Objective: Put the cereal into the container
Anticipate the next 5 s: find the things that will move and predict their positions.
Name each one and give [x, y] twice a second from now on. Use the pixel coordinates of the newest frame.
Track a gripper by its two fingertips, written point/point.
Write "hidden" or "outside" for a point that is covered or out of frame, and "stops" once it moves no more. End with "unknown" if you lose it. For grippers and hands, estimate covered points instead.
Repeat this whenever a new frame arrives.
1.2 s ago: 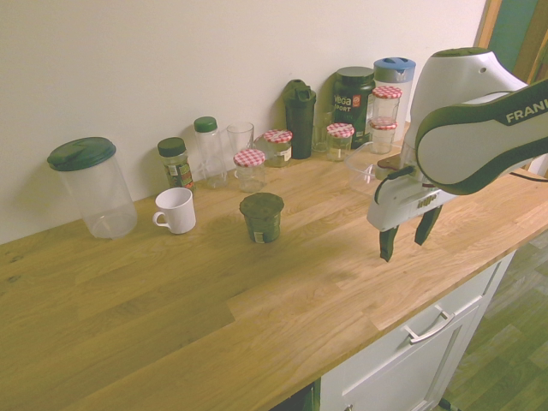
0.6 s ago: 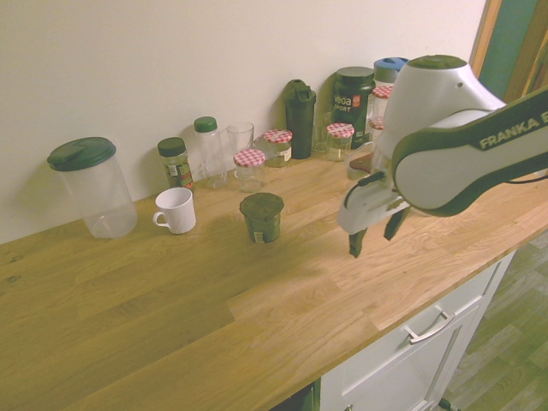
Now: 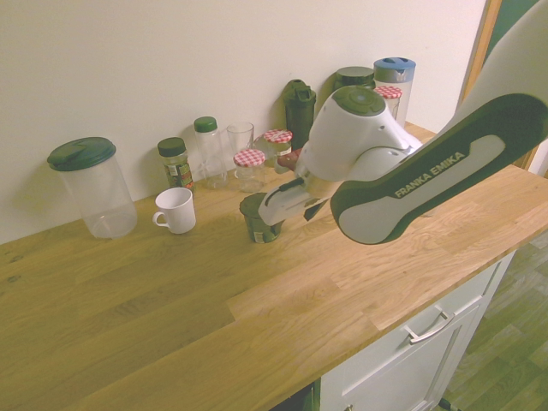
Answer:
green cereal cup: [262, 218] [261, 215] [258, 215] [255, 217] [261, 194] [301, 141] [375, 110] [400, 137] [397, 161] [395, 169] [394, 171]
robot gripper: [277, 235]/[307, 219] [256, 236]/[285, 222] [246, 232]/[271, 218] [245, 234]/[268, 219] [250, 213]/[273, 198] [290, 163]/[313, 150] [363, 131]/[387, 119] [387, 152]/[410, 142] [385, 172]/[407, 164] [383, 177]/[408, 171] [381, 178]/[412, 173]

